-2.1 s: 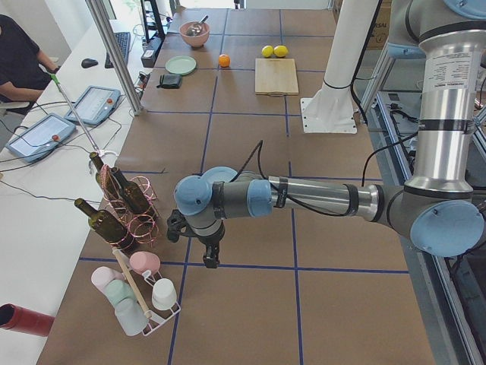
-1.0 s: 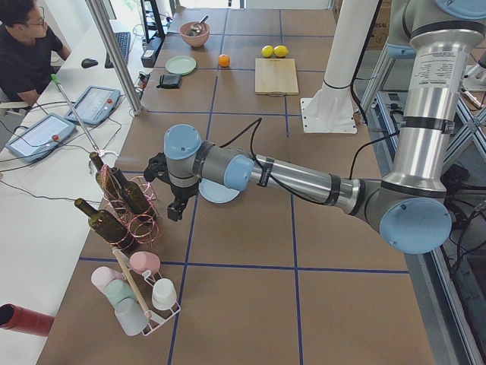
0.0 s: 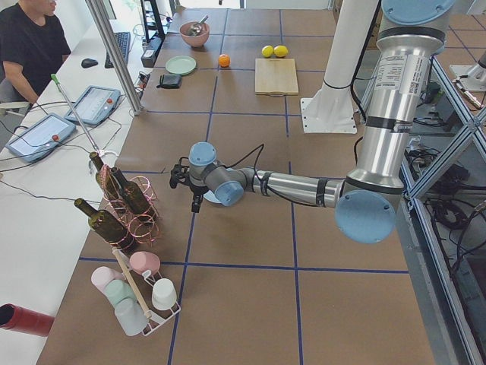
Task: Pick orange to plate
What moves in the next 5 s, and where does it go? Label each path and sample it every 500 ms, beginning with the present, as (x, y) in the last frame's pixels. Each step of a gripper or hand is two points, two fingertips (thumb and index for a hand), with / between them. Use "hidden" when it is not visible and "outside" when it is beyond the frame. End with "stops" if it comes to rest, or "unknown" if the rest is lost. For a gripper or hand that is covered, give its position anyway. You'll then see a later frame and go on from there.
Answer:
light blue plate: (220, 185) (220, 185) (220, 185) (220, 185) (220, 185) (220, 185) (220, 185) (221, 180) (216, 161) (206, 130) (204, 114)
person's hand: (38, 102)/(35, 106) (45, 89)/(43, 94) (53, 77)/(50, 81) (55, 72)/(53, 77) stops
robot's left gripper: (196, 210)/(201, 191) (205, 208)/(209, 191) (211, 205)/(214, 194) (212, 202)/(213, 198) (212, 202)/(213, 198) (212, 202)/(213, 198) (214, 202)/(215, 198) (216, 199)/(216, 198) (215, 184)/(215, 184) (201, 148)/(201, 148) (212, 118)/(212, 118)
robot's right gripper: (219, 2)/outside (218, 2)/outside (218, 2)/outside (217, 2)/outside (217, 2)/outside (217, 1)/outside (217, 1)/outside (217, 1)/outside (216, 2)/outside (215, 18)/(218, 13) (214, 36)/(216, 29)

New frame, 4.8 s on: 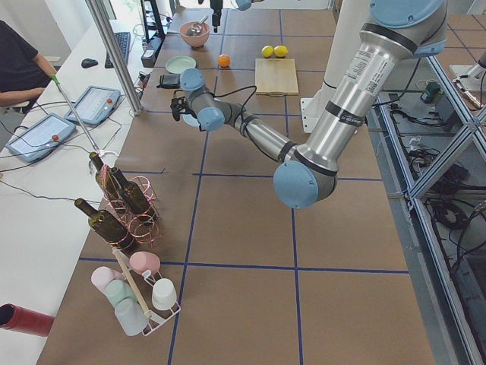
light blue plate: (200, 115) (207, 113) (214, 111) stops
orange: (224, 60) (224, 60) (224, 60) (224, 60) (224, 60) (224, 60) (224, 60) (224, 60) (219, 57) (215, 62) (215, 80)
robot's left gripper: (204, 128)/(204, 128) (218, 117)/(217, 117) (220, 121)/(220, 120) (215, 124)/(214, 114) (209, 123)/(210, 106) (207, 122)/(208, 105) (206, 122)/(207, 105) (206, 123)/(207, 106) (206, 125)/(207, 108) (195, 136)/(200, 120) (170, 151)/(184, 137)
robot's right gripper: (214, 29)/(217, 23) (213, 38)/(216, 31) (213, 39)/(216, 32) (214, 41)/(217, 33) (217, 51)/(219, 43) (220, 59)/(222, 50) (223, 61)/(224, 53) (222, 64)/(223, 55) (218, 59)/(219, 52) (211, 65)/(213, 59) (211, 92)/(214, 85)

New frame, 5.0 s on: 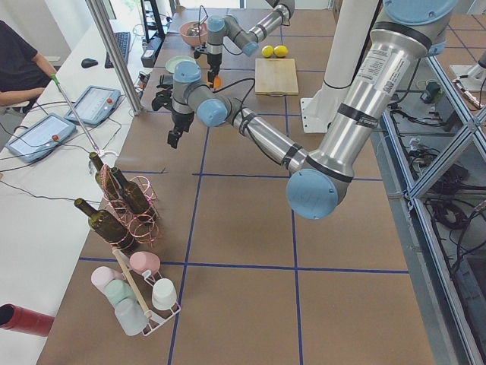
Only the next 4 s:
orange: (215, 81) (214, 98) (213, 110) stops
robot's left gripper: (169, 153)/(183, 139) (164, 163)/(179, 149) (170, 183)/(185, 168) (165, 202)/(179, 185) (170, 219)/(182, 198) (181, 246)/(193, 221) (202, 264)/(211, 237) (204, 268)/(212, 240) (204, 269)/(212, 241)
robot's right gripper: (211, 95)/(214, 88) (211, 109)/(214, 101) (207, 104)/(211, 94) (203, 65)/(205, 57) (208, 25)/(207, 18) (223, 8)/(223, 2) (230, 3)/outside (236, 2)/outside (236, 2)/outside

